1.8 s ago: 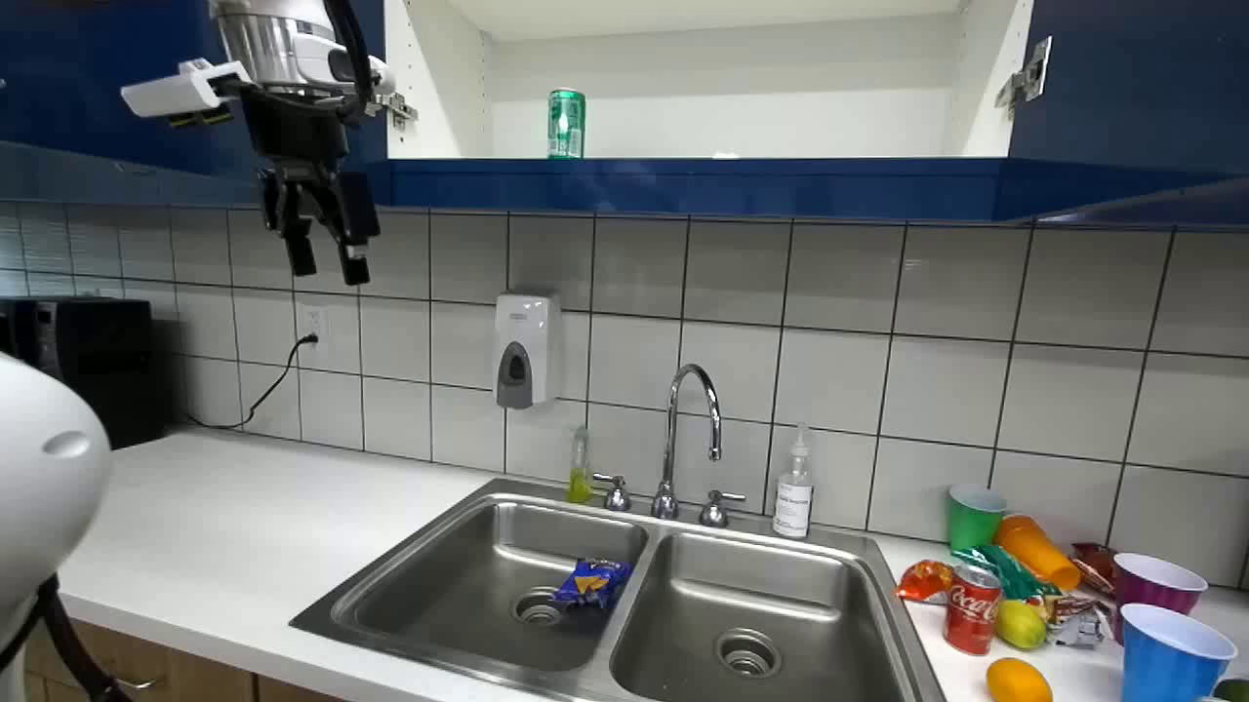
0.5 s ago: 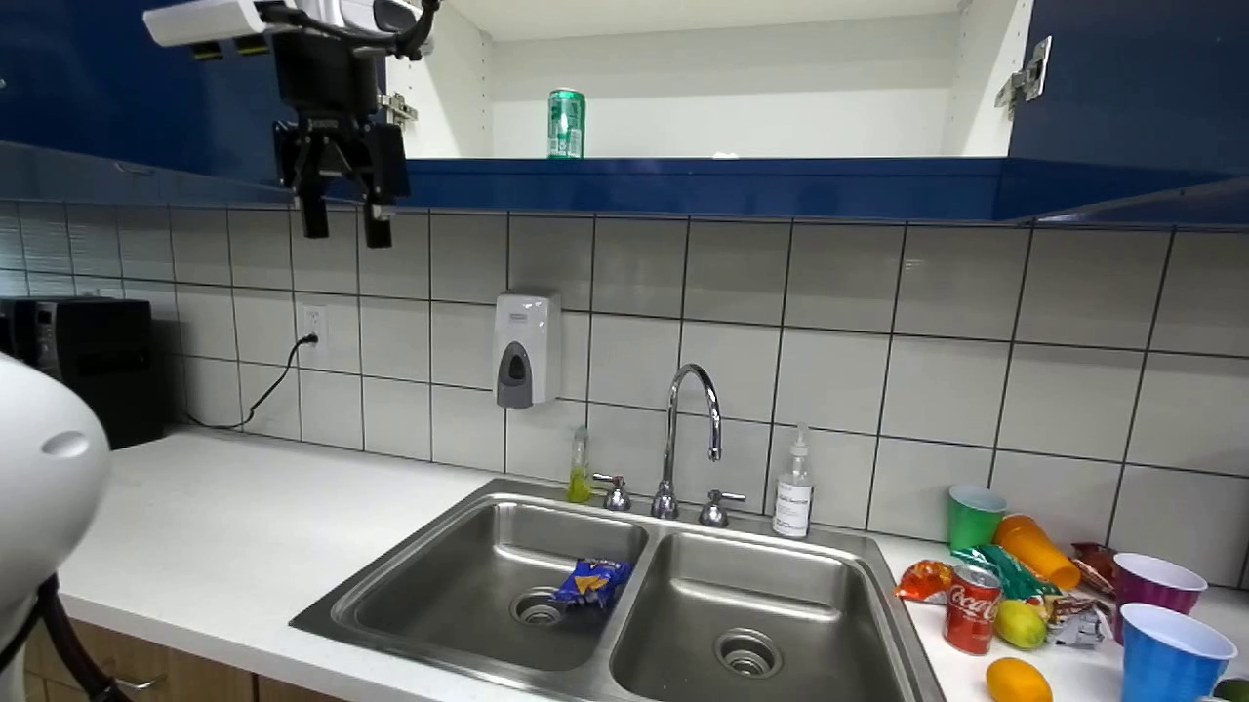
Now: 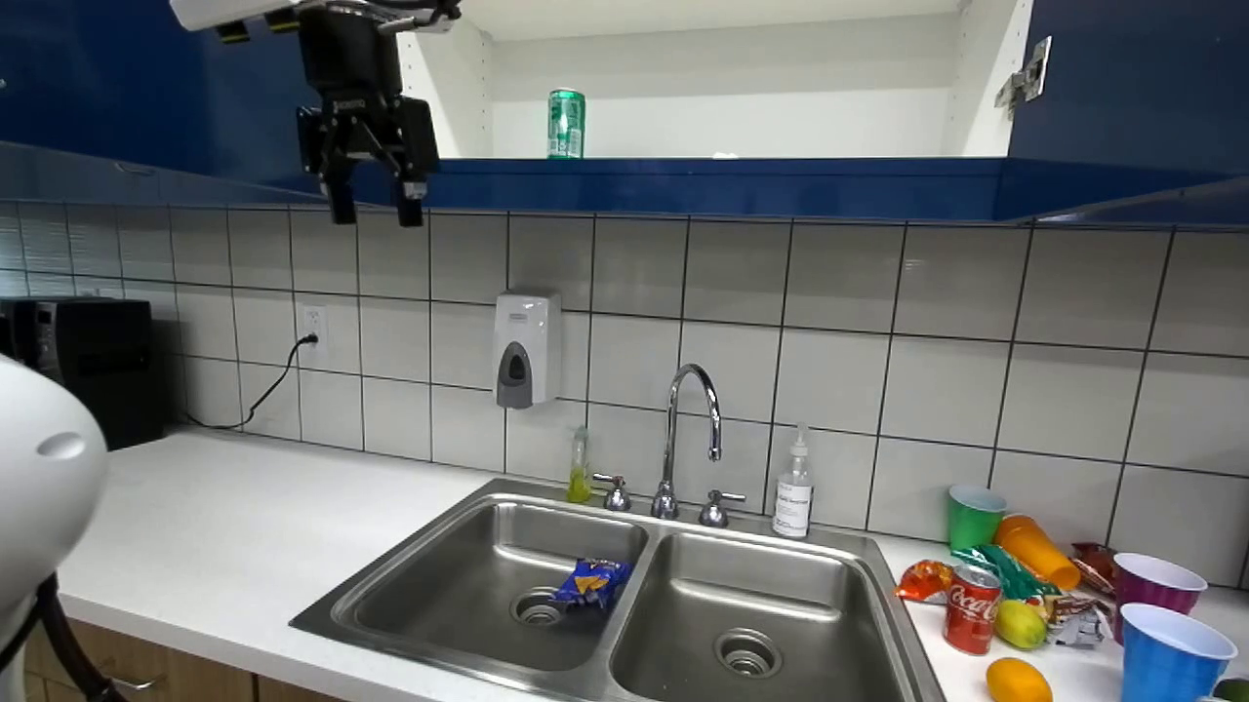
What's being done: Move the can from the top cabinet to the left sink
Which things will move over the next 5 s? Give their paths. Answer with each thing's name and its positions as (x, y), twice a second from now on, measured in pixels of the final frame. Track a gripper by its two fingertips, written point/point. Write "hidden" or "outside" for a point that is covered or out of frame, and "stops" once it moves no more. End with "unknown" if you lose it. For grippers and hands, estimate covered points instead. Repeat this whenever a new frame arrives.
gripper: (417, 225)/(350, 224) (458, 198)/(394, 201) (488, 169)/(426, 175) (501, 129)/(439, 139) (515, 103)/(455, 115) (521, 101)/(463, 112) (521, 101)/(463, 112) (525, 100)/(467, 110) (539, 96)/(482, 106) (560, 98)/(505, 110) (572, 107)/(519, 118)

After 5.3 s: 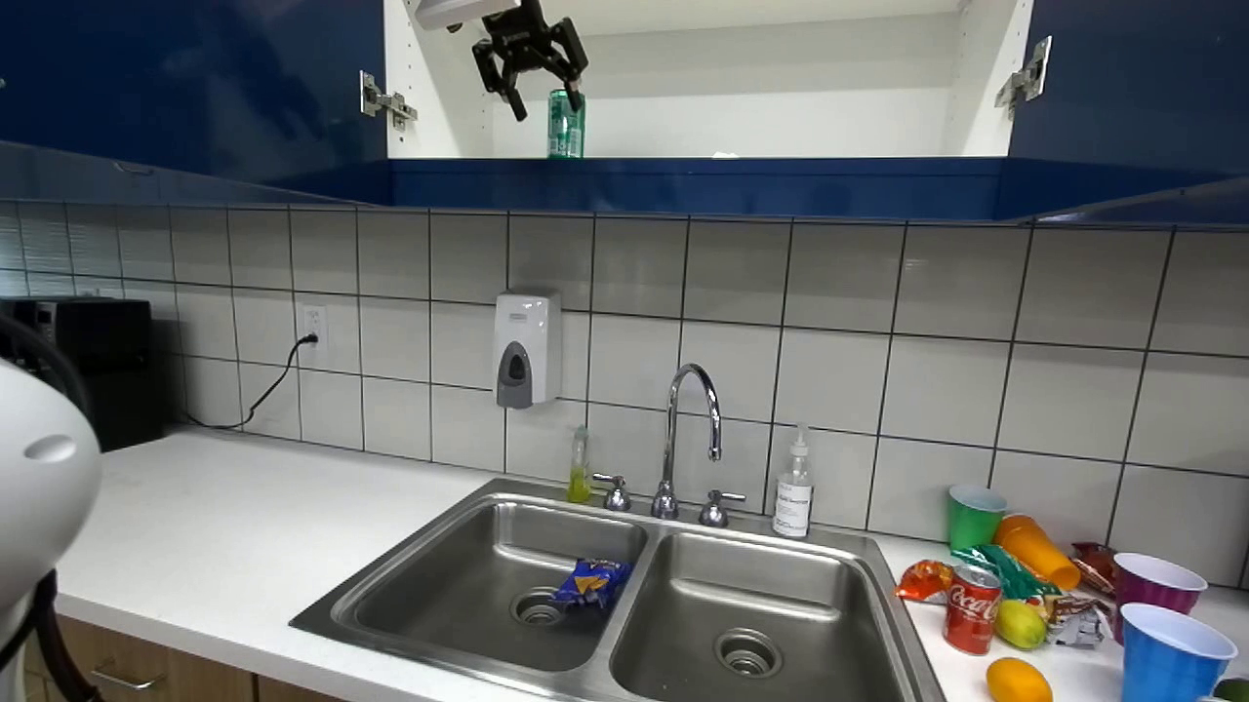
green soda can: (566, 125) (566, 125) (566, 125) (566, 125) (566, 125) (566, 125) (563, 125) (562, 125) (561, 115) (557, 96) (541, 81)
gripper: (577, 108)/(525, 119) (583, 112)/(532, 123) (584, 116)/(534, 127) (585, 121)/(536, 131) (586, 122)/(537, 132) (587, 124)/(538, 133) (583, 129)/(549, 136) (583, 130)/(550, 136) (582, 120)/(549, 126) (577, 95)/(544, 103) (566, 78)/(532, 87)

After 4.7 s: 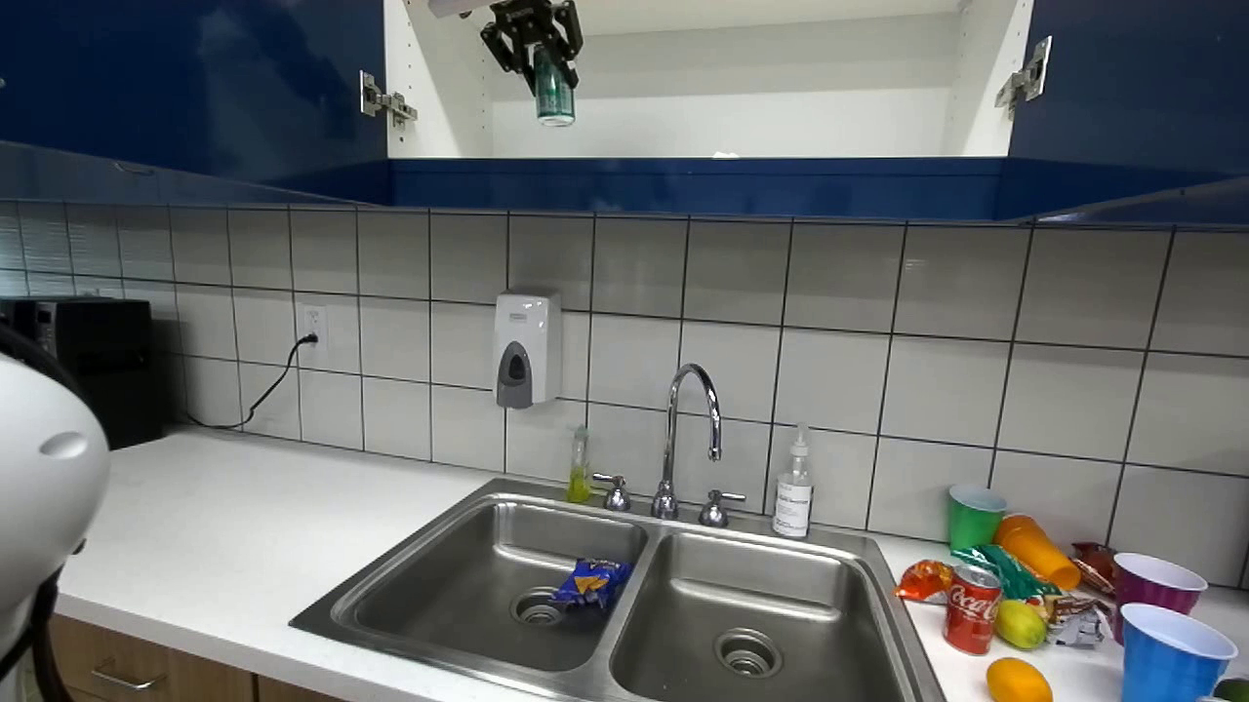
green soda can: (554, 86) (530, 77) (490, 74) (460, 89) (453, 146) (450, 199) (447, 243) (454, 291) (456, 336) (455, 378) (454, 414)
gripper: (574, 85)/(541, 93) (553, 75)/(517, 85) (514, 72)/(476, 82) (487, 89)/(445, 100) (481, 146)/(439, 156) (477, 203)/(435, 209) (475, 246)/(433, 251) (480, 288)/(438, 292) (486, 348)/(446, 349) (484, 384)/(444, 384) (477, 421)/(437, 420)

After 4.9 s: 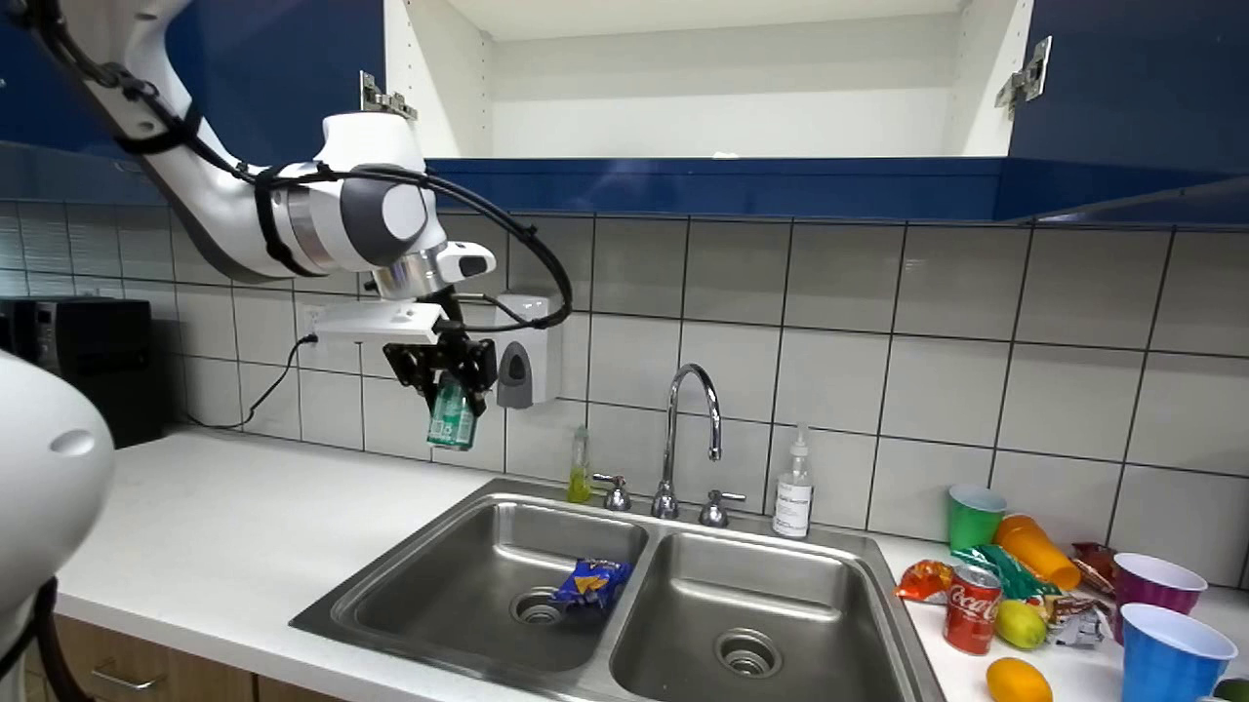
green soda can: (455, 409) (453, 425) (451, 440) (453, 446) (457, 461) (463, 502) (470, 537) (475, 554) (479, 572) (481, 587) (479, 596)
gripper: (479, 410)/(439, 410) (474, 440)/(434, 439) (474, 440)/(434, 438) (474, 442)/(434, 441) (481, 456)/(441, 454) (486, 497)/(446, 495) (492, 533)/(453, 530) (493, 549)/(455, 547) (499, 569)/(461, 568) (500, 584)/(463, 583) (497, 594)/(461, 594)

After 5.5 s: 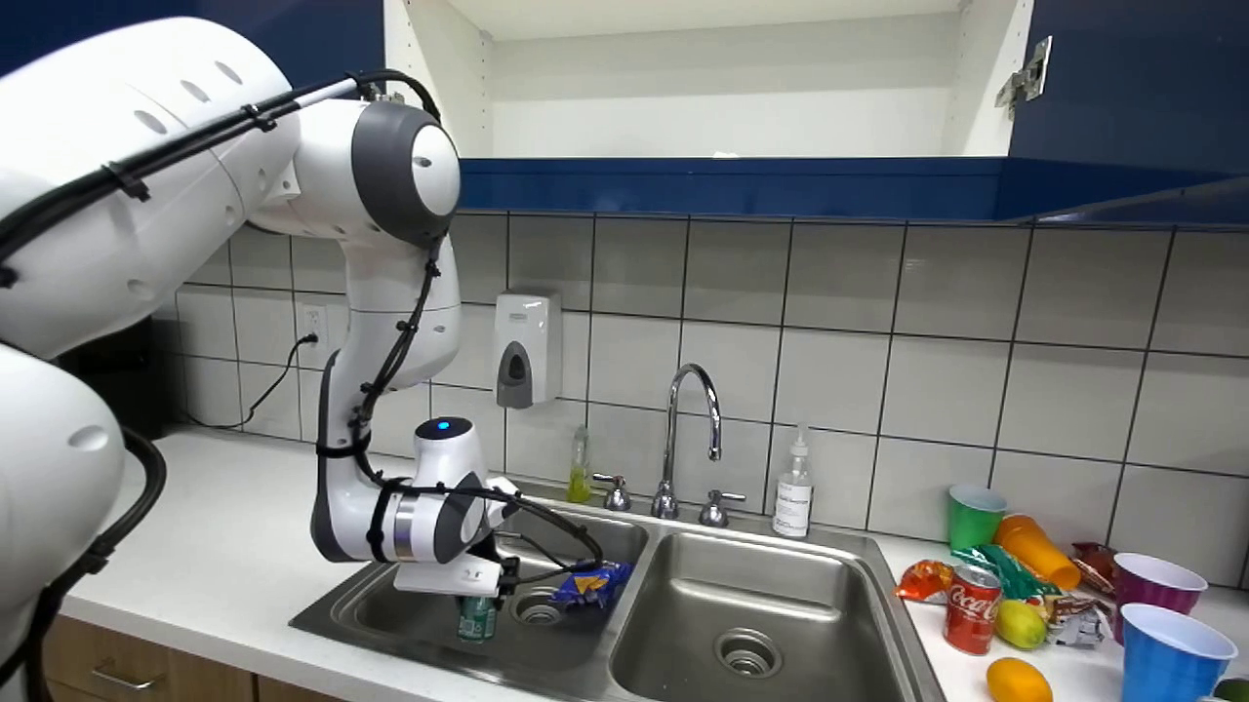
gripper: (497, 604)/(462, 604) (496, 609)/(462, 609) (502, 595)/(470, 595) (510, 591)/(462, 591) (510, 589)/(462, 590) (507, 572)/(460, 574) (507, 552)/(460, 554) (503, 539)/(455, 541) (495, 534)/(446, 536) (475, 549)/(421, 549) (450, 557)/(393, 557)

